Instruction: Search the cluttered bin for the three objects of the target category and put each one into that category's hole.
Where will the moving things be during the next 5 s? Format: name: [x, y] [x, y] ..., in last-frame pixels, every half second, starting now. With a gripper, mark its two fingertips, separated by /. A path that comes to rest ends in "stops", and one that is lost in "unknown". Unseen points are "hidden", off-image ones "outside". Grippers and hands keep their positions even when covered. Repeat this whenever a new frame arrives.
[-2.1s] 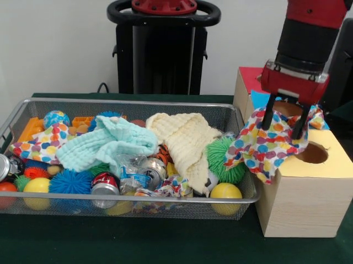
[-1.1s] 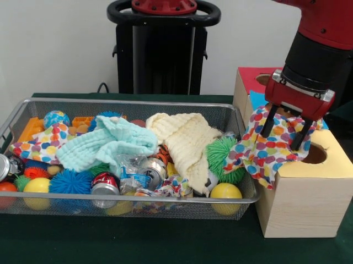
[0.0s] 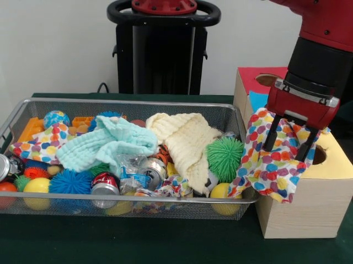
colorful polka dot napkin: [274, 155] [274, 155] [274, 155] [274, 155] [274, 151] [276, 140] [276, 141] [280, 148] [285, 154] [288, 154] [295, 149]
robot gripper: [267, 151]/[299, 161] [266, 151]/[299, 161] [268, 151]/[298, 161] [268, 150]/[298, 161] [271, 148]/[297, 157] [285, 142]/[295, 146] [285, 143]/[295, 147] [289, 150]/[299, 154] [294, 157]/[304, 160] [297, 158]/[308, 161] [300, 161]/[310, 164]

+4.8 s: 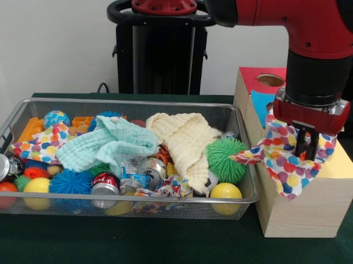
colorful polka dot napkin: [289, 153] [300, 145] [303, 142] [303, 142] [304, 143] [304, 143] [303, 141] [304, 138] [308, 134] [311, 130] [311, 131]
robot gripper: [299, 159]/[309, 162] [300, 164]/[311, 166] [301, 165]/[311, 168] [298, 165]/[317, 169] [296, 164]/[321, 171] [295, 164]/[322, 170] [296, 160]/[323, 167] [297, 151]/[324, 160] [302, 138]/[330, 148] [303, 128]/[332, 140] [300, 127]/[330, 141]

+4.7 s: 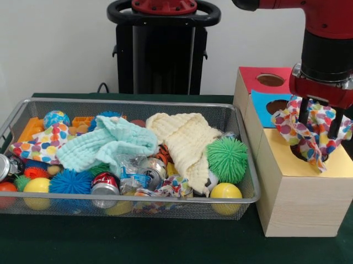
colorful polka dot napkin: [312, 130] [311, 131] [311, 134] [312, 135] [312, 134] [310, 134] [309, 134] [307, 134] [303, 134] stops
robot gripper: [302, 126]/[332, 139] [299, 128]/[329, 142] [298, 133]/[328, 147] [302, 135]/[330, 152] [302, 136]/[331, 152] [302, 136]/[330, 152] [301, 136]/[328, 153] [298, 136]/[325, 153] [288, 136]/[316, 153] [282, 133]/[310, 149] [281, 133]/[310, 148]

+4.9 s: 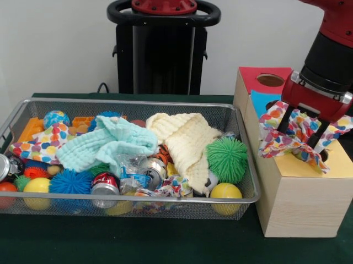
colorful polka dot napkin: [301, 133] [300, 132] [301, 128] [301, 126] [302, 130] [303, 133] [303, 133] [300, 135] [296, 137] [291, 136] [290, 136]
robot gripper: [281, 133]/[310, 148] [281, 131]/[310, 147] [284, 125]/[314, 139] [285, 123]/[317, 136] [279, 130]/[311, 139] [272, 133]/[305, 140] [273, 133]/[305, 142] [283, 142]/[303, 147] [297, 152]/[309, 156] [303, 165]/[315, 168] [303, 173]/[314, 176]

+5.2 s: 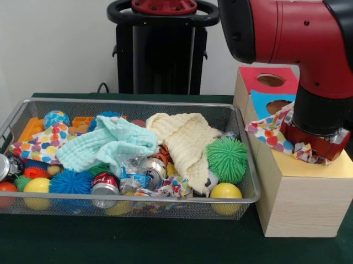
robot gripper: [302, 176]/[313, 179] [303, 180]/[314, 183] [304, 180]/[315, 183] [304, 180]/[315, 183] [302, 179]/[316, 182] [298, 176]/[317, 181] [293, 170]/[319, 177] [293, 169]/[319, 176] [293, 171]/[318, 178] stops

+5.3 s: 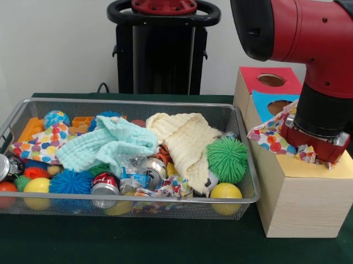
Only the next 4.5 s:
colorful polka dot napkin: [292, 137] [293, 137] [293, 132] [293, 129] [292, 135] [292, 137] [292, 137] [292, 129] [292, 126] [292, 129]
robot gripper: [294, 174]/[319, 181] [294, 174]/[319, 181] [294, 169]/[320, 176] [295, 167]/[320, 173] [294, 172]/[319, 179] [293, 174]/[319, 180] [293, 174]/[319, 180] [294, 166]/[320, 172] [295, 163]/[320, 170] [294, 166]/[319, 173]

